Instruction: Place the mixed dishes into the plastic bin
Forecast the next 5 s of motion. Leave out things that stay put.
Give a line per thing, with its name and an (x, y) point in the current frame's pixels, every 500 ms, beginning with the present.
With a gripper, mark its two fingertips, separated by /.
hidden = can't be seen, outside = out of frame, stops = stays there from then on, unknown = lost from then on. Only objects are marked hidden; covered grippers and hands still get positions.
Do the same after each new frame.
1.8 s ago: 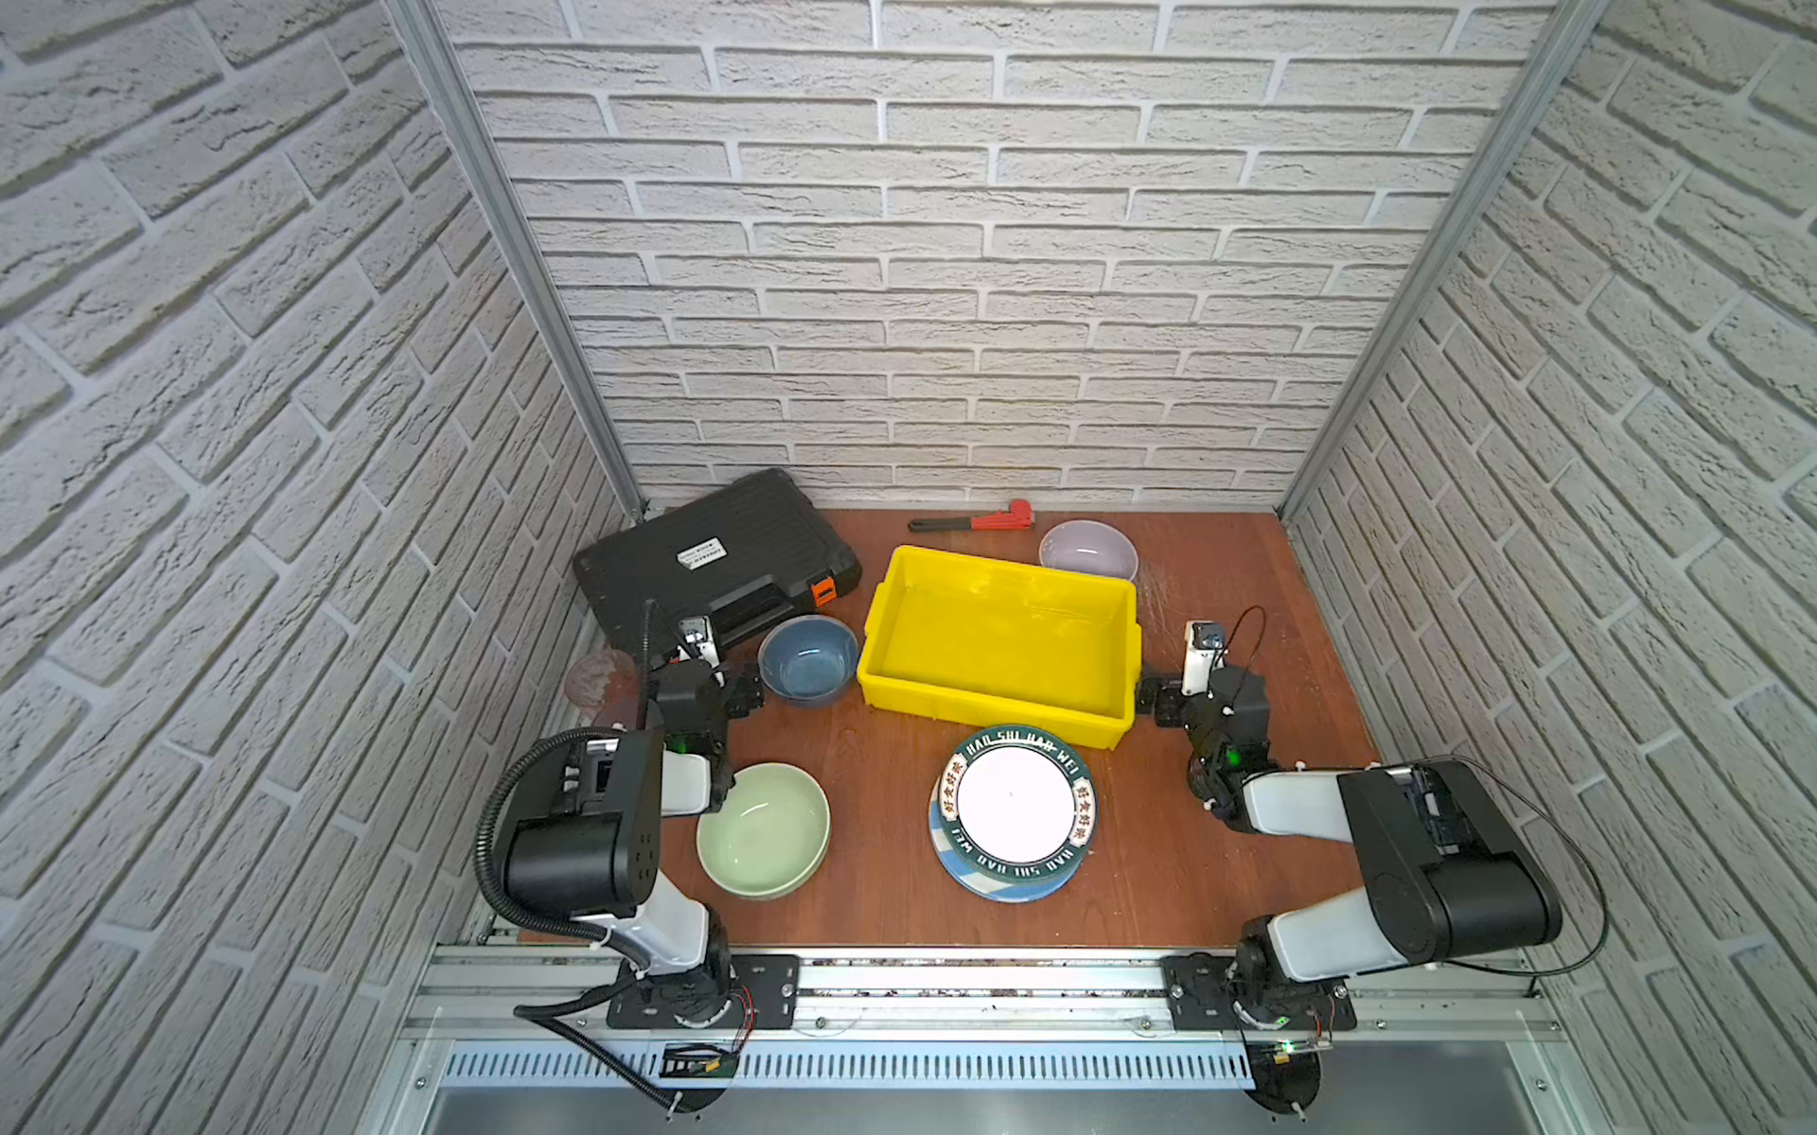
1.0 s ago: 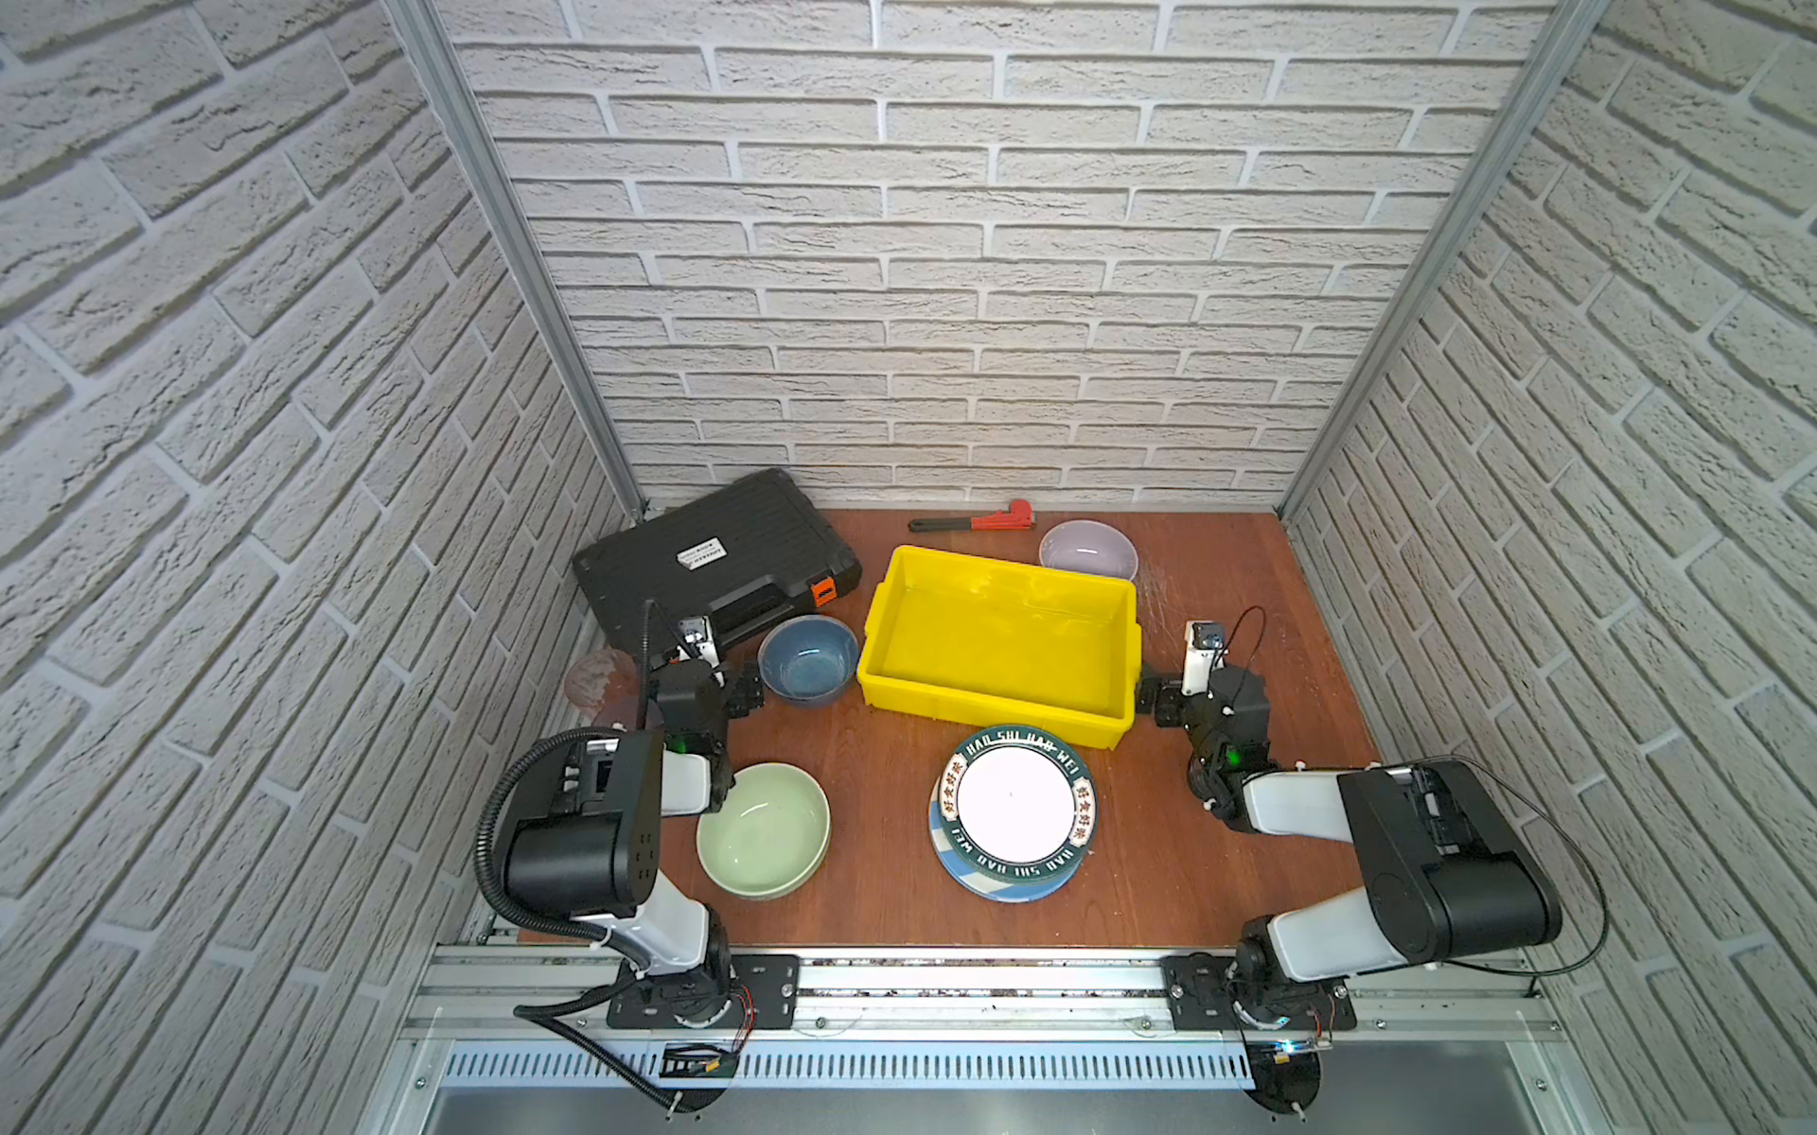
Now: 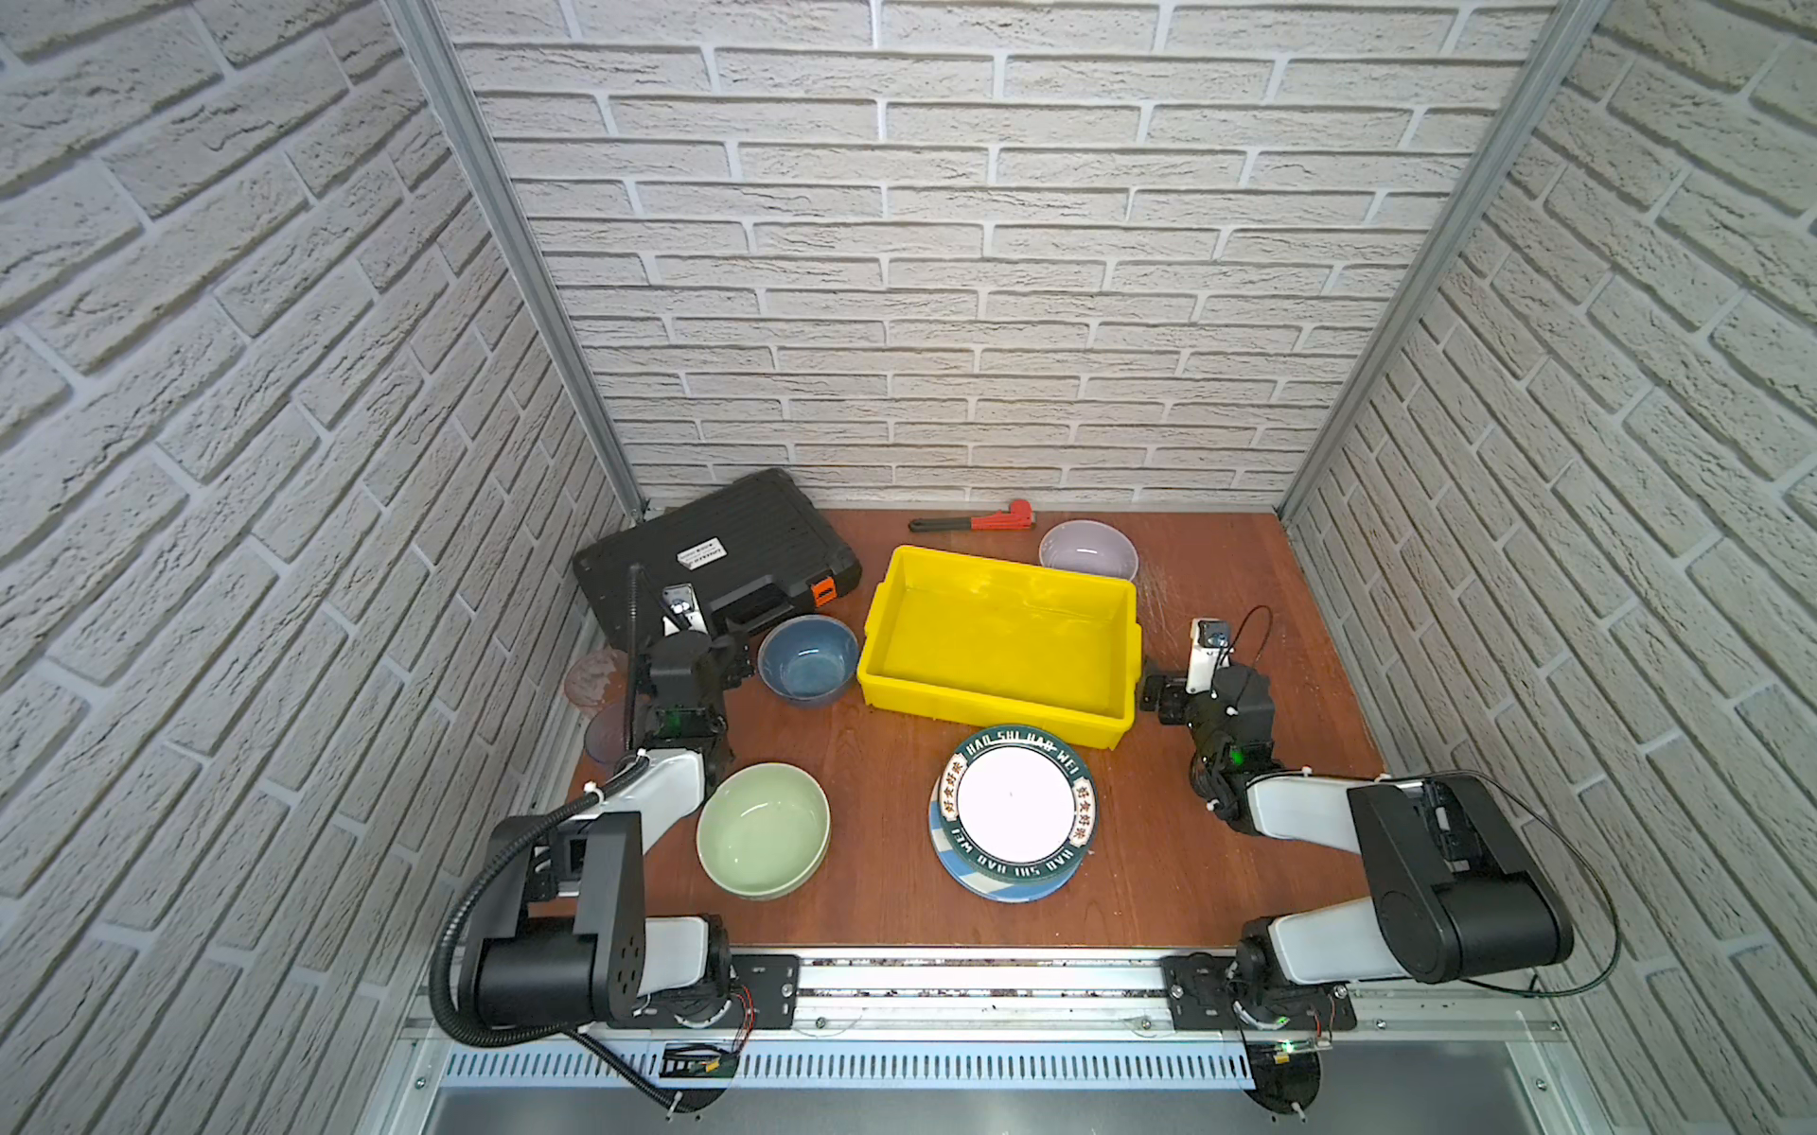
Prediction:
robot's left gripper: (656, 643)/(725, 625) (665, 604)/(739, 588) (752, 618)/(823, 615) (825, 691)/(886, 689) (882, 761)/(922, 756) (917, 776)/(942, 774) (933, 789)/(946, 787) (943, 788)/(948, 787) stops
robot's right gripper: (1146, 654)/(1213, 655) (1156, 632)/(1225, 632) (1178, 630)/(1242, 639) (1148, 703)/(1200, 713) (1129, 757)/(1168, 766) (1122, 777)/(1150, 784) (1104, 795)/(1126, 801) (1085, 799)/(1099, 802) (1085, 795)/(1097, 799) (1083, 789)/(1091, 792) (1081, 783)/(1083, 784)

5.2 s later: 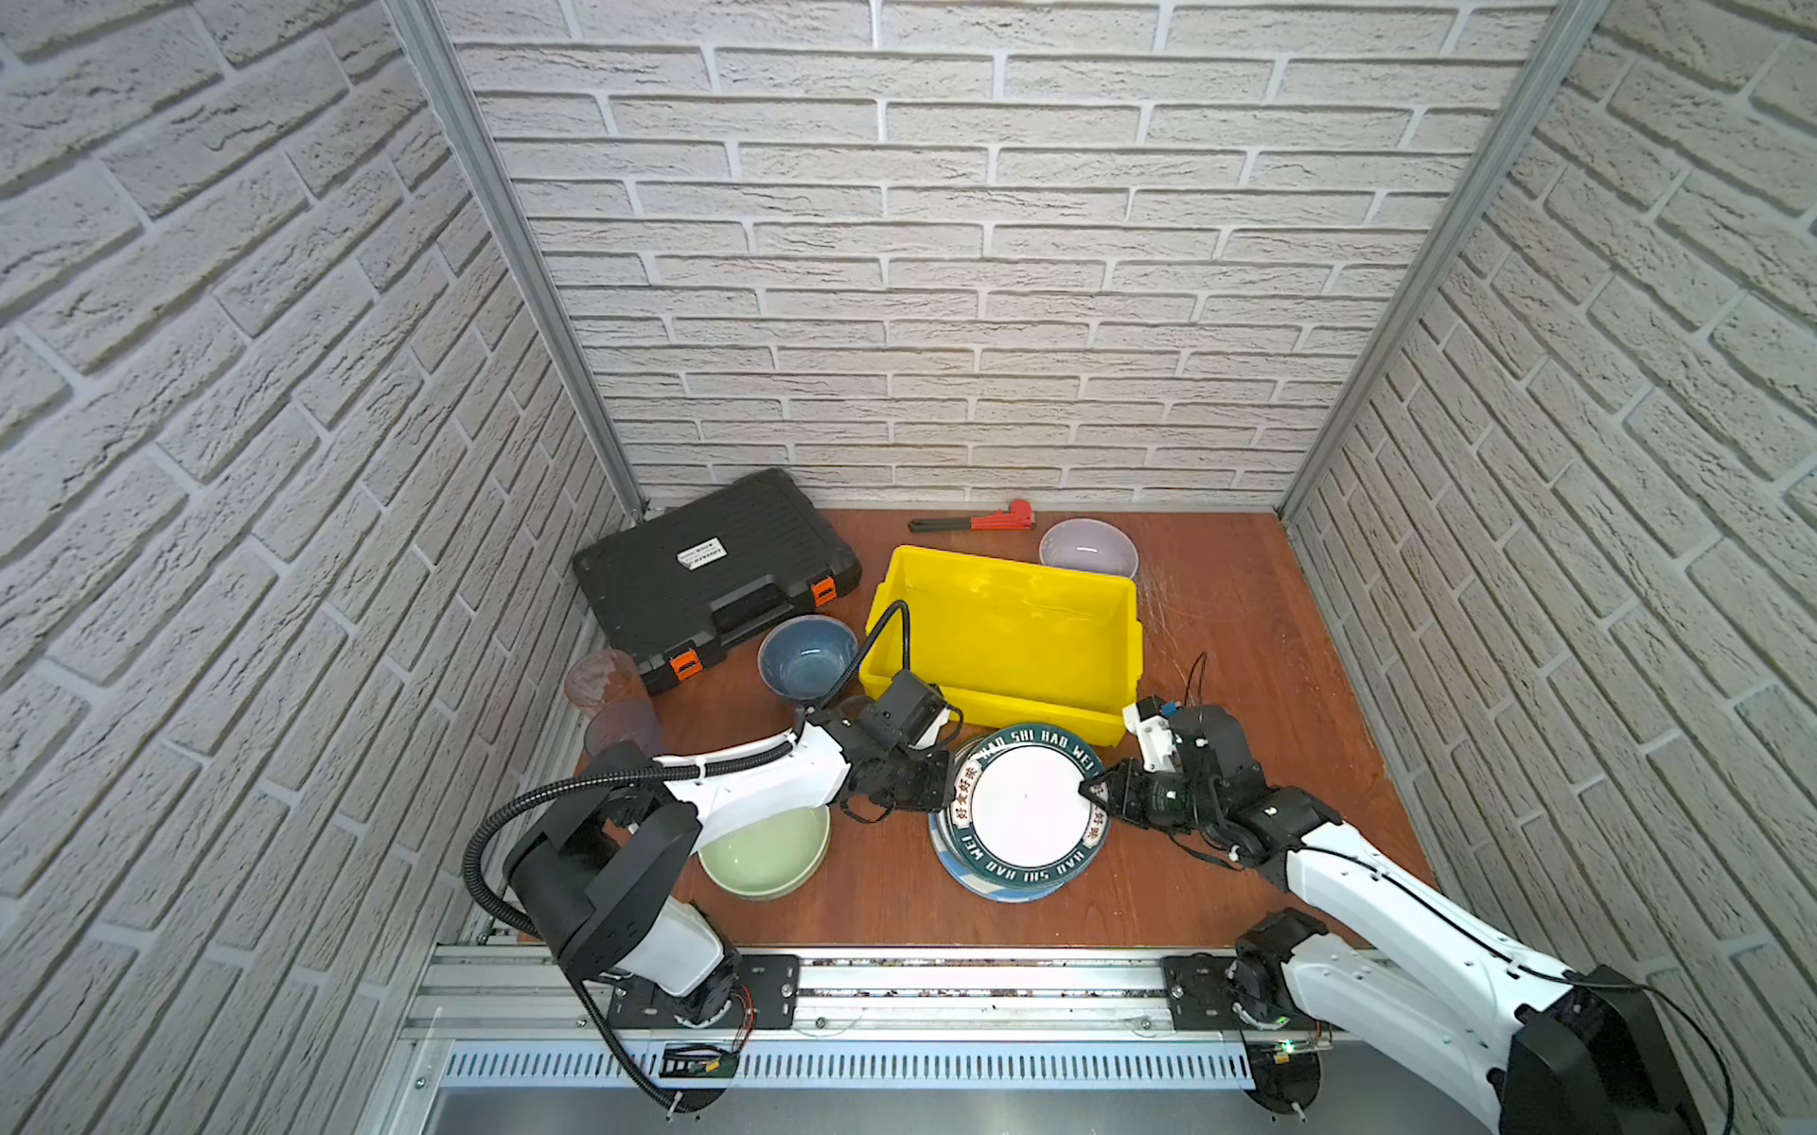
white plate with dark green lettered rim: (1028, 806) (1031, 803) (1033, 758) (1016, 676) (991, 621) (974, 628) (957, 636) stops
robot's left gripper: (944, 795)/(952, 795) (916, 775)/(943, 775) (852, 674)/(888, 669) (835, 641)/(864, 635) (852, 639)/(872, 636) (858, 649)/(875, 646) (866, 654)/(882, 651) (871, 656)/(886, 654) (871, 657)/(888, 654) (860, 651)/(886, 647) (851, 643)/(883, 642)
robot's right gripper: (1079, 786)/(1082, 787) (1084, 783)/(1087, 784) (1086, 736)/(1089, 736) (1073, 647)/(1077, 648) (1036, 602)/(1039, 603) (1016, 613)/(1019, 614) (1000, 622)/(1003, 623) (991, 628)/(1002, 633) (985, 628)/(1007, 638) (997, 635)/(1028, 645) (1039, 612)/(1075, 614)

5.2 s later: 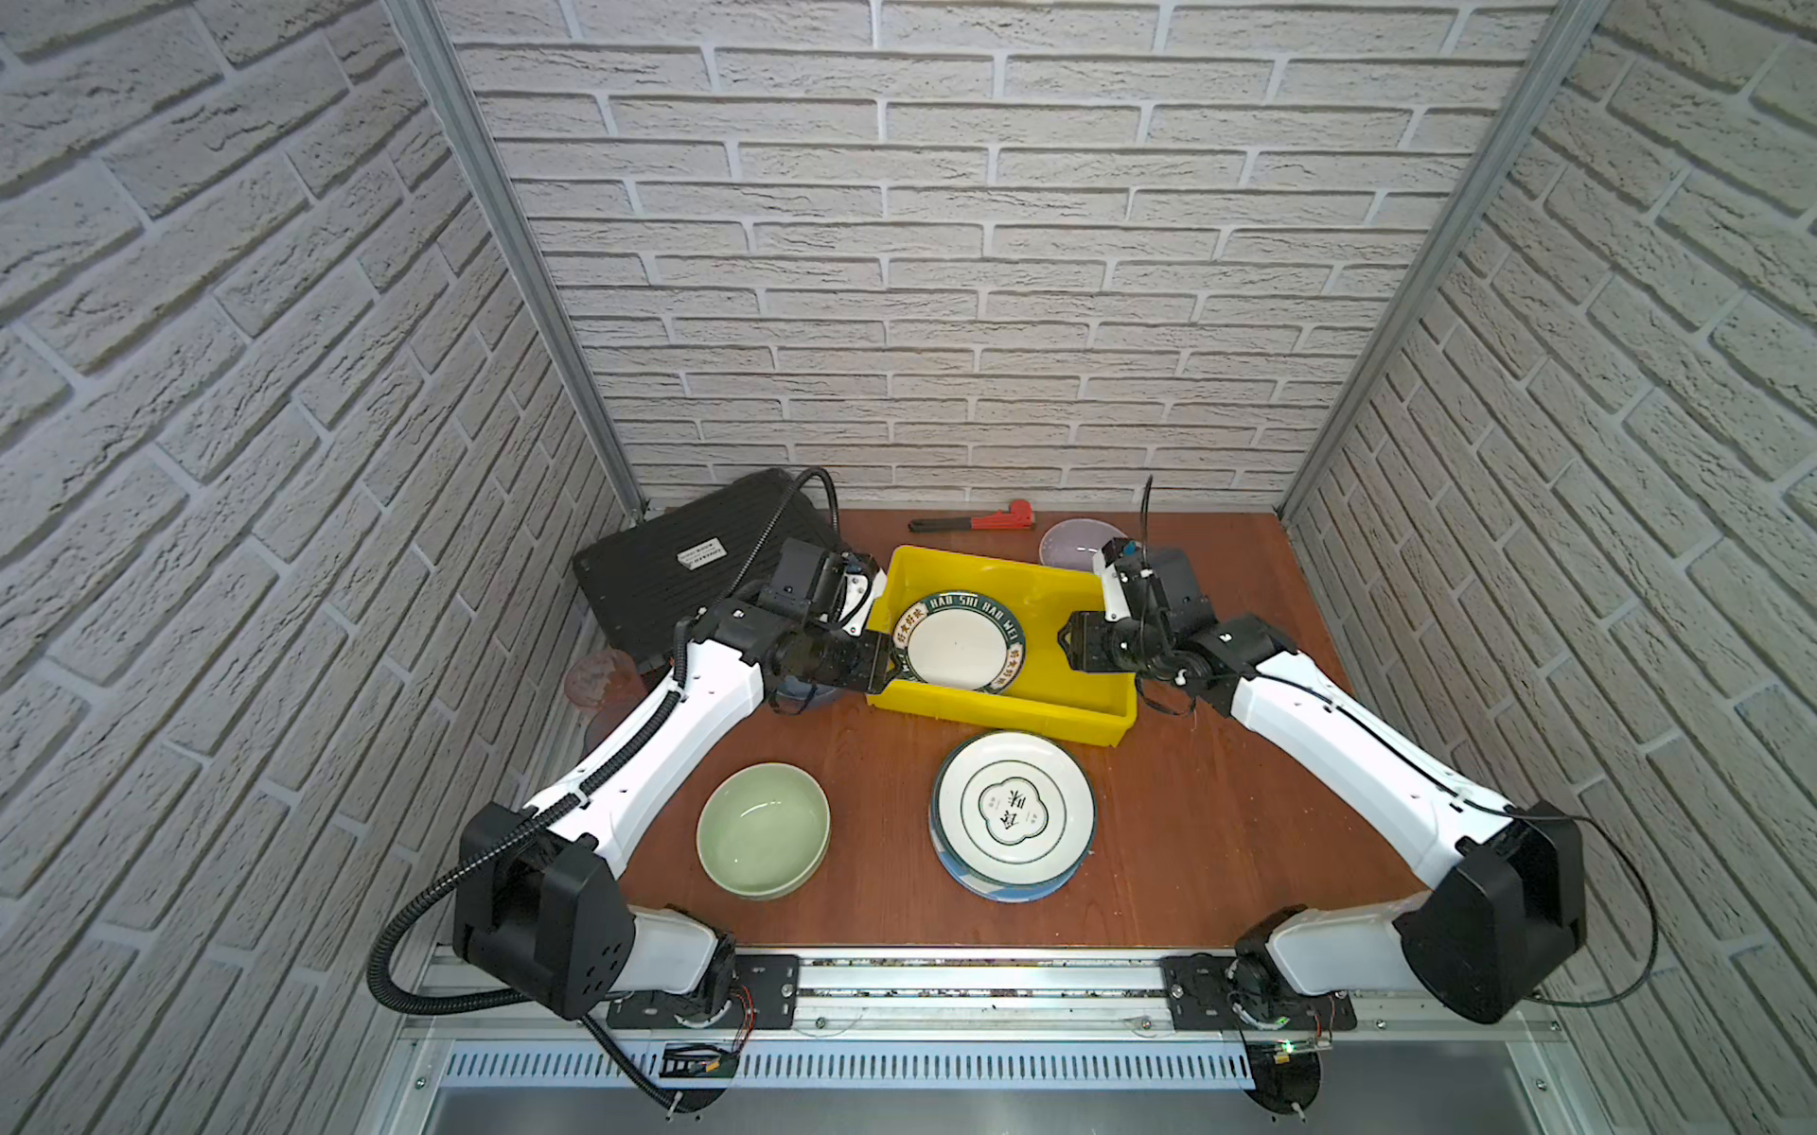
robot's left gripper: (869, 663)/(900, 666) (895, 750)/(921, 756) (919, 769)/(942, 773) (929, 782)/(948, 786) (935, 795)/(950, 797) (935, 796)/(948, 798) (930, 788)/(948, 791) (938, 793)/(946, 794) (944, 793)/(949, 794) stops
robot's right gripper: (1058, 631)/(1094, 632) (1096, 729)/(1130, 728) (1099, 778)/(1129, 780) (1090, 785)/(1118, 789) (1084, 791)/(1105, 795) (1077, 792)/(1093, 796) (1077, 792)/(1092, 795) (1077, 792)/(1091, 795) (1074, 790)/(1087, 793) (1095, 791)/(1109, 795) (1099, 825)/(1112, 830)

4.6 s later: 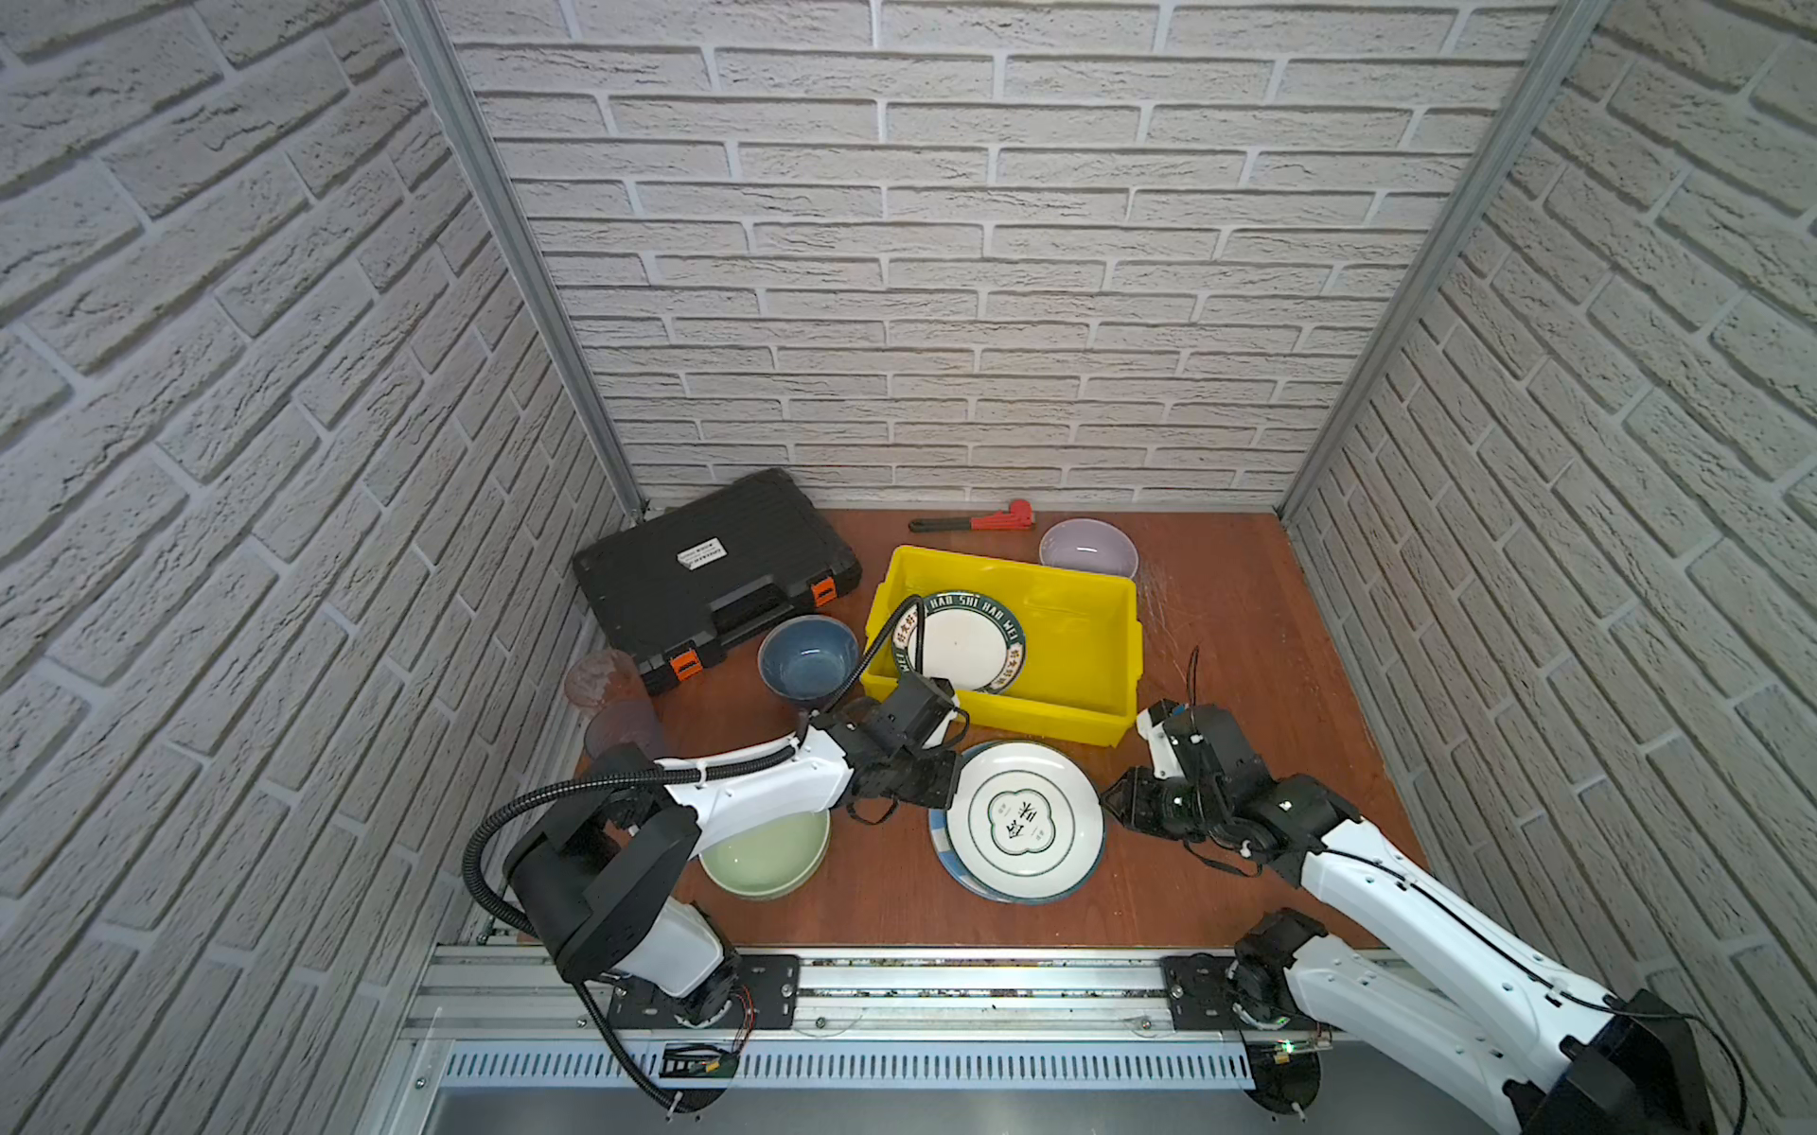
white plate with thin dark rim and central characters: (1025, 823) (1025, 823) (1027, 821) (1028, 818) (1028, 816) (1028, 814) (1024, 813) (1029, 813) (1026, 787) (1014, 742) (999, 692)
robot's left gripper: (952, 788)/(955, 788) (954, 787)/(956, 787) (955, 788)/(956, 788) (954, 790)/(955, 790) (953, 791)/(954, 791) (953, 791)/(954, 791) (940, 795)/(942, 795) (904, 781)/(924, 782) (872, 739)/(903, 737) (836, 707)/(887, 703) (824, 703)/(878, 699)
robot's right gripper: (1100, 796)/(1114, 800) (1096, 827)/(1108, 831) (1094, 821)/(1107, 826) (1100, 816)/(1112, 821) (1092, 809)/(1101, 812) (1081, 804)/(1090, 809) (1072, 797)/(1074, 798) (1079, 798)/(1081, 800) (1091, 794)/(1094, 795) (1087, 743)/(1090, 744) (1049, 672)/(1052, 673)

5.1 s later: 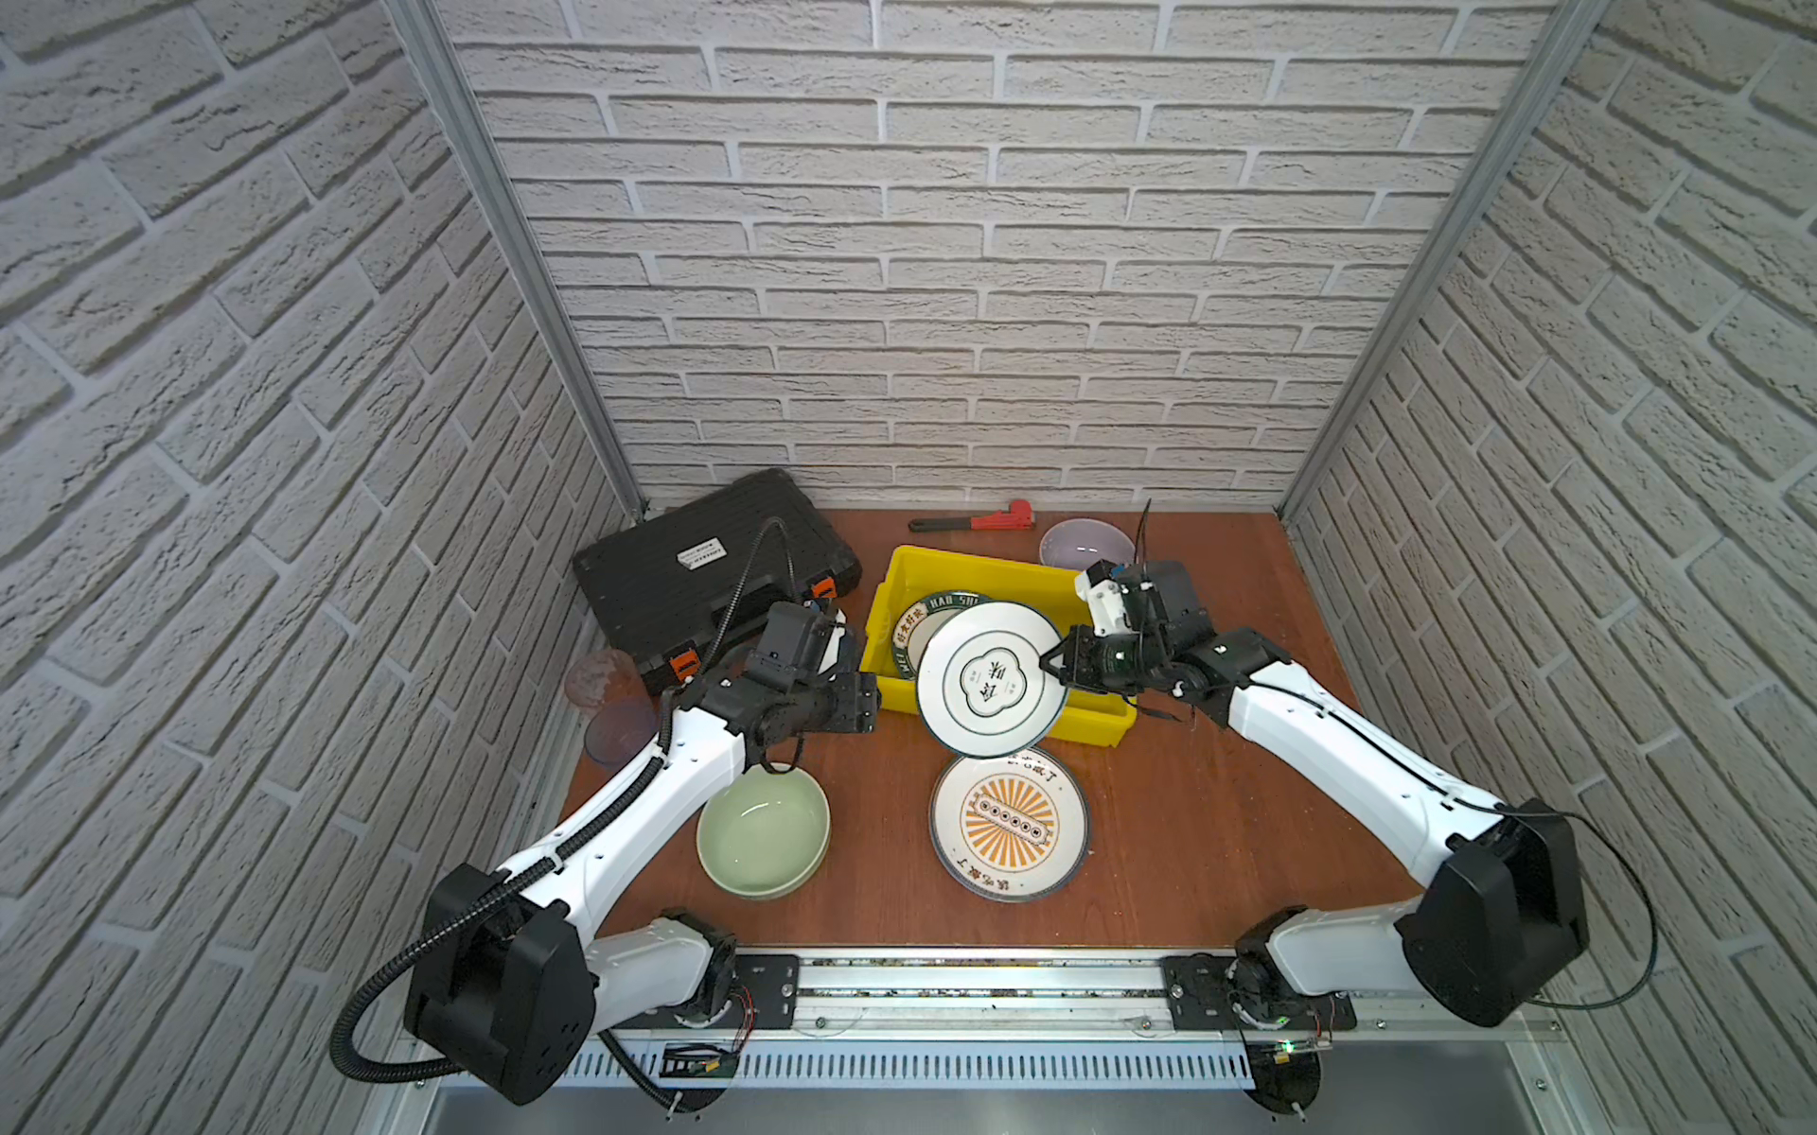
white plate with thin dark rim and central characters: (994, 678) (967, 617) (956, 611) (954, 619) (952, 626) (953, 633) stops
robot's left gripper: (822, 701)/(876, 697) (815, 697)/(871, 693) (812, 699)/(870, 694) (813, 699)/(870, 695) (814, 701)/(872, 696) (815, 702)/(873, 697) (817, 702)/(876, 698) (819, 703)/(877, 698) (822, 704)/(880, 699) (851, 720)/(903, 719) (889, 757)/(932, 763)
robot's right gripper: (1042, 659)/(1045, 659) (1014, 600)/(1016, 601) (1004, 600)/(1006, 602) (1000, 610)/(1002, 611) (995, 619)/(998, 621) (994, 623)/(1002, 628) (1002, 635)/(1016, 641) (1007, 636)/(1026, 642) (1018, 623)/(1044, 628) (1072, 633)/(1106, 634) (1107, 752)/(1139, 753)

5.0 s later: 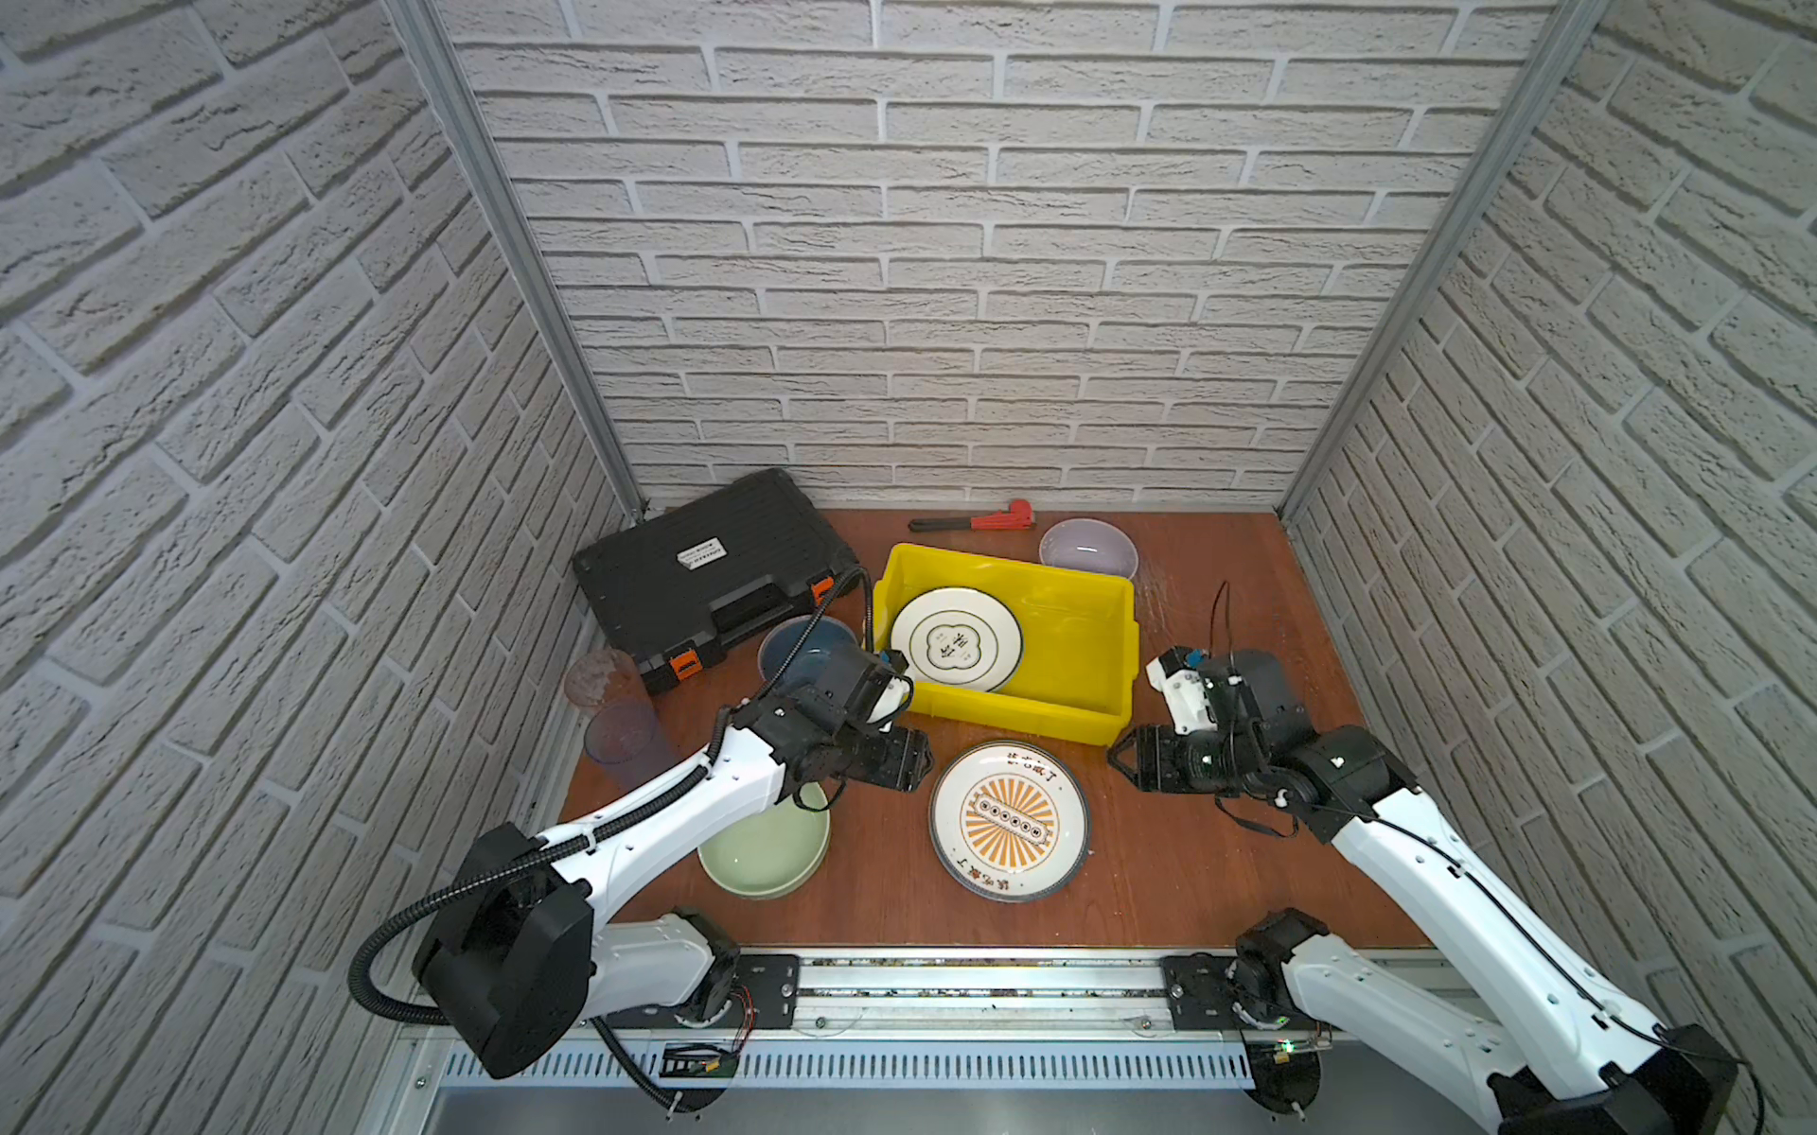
white plate with orange sunburst: (1008, 820) (1008, 820) (1008, 820) (1008, 820) (1007, 821) (1006, 826) (1010, 833) (1005, 832) (1011, 826) (1018, 807) (1012, 768)
robot's left gripper: (889, 757)/(932, 763) (908, 782)/(943, 787) (913, 796)/(939, 799) (922, 806)/(944, 809) (928, 809)/(945, 812) (940, 804)/(950, 806) (944, 801)/(954, 802) (940, 799)/(950, 800) (924, 806)/(949, 810) (904, 778)/(948, 787) (856, 755)/(908, 760)
robot's right gripper: (1107, 752)/(1139, 753) (1103, 799)/(1129, 803) (1095, 813)/(1116, 820) (1085, 816)/(1101, 823) (1076, 810)/(1090, 816) (1069, 804)/(1080, 810) (1060, 813)/(1071, 819) (1051, 812)/(1055, 814) (1060, 803)/(1062, 804) (1069, 779)/(1072, 779) (1068, 742)/(1071, 742)

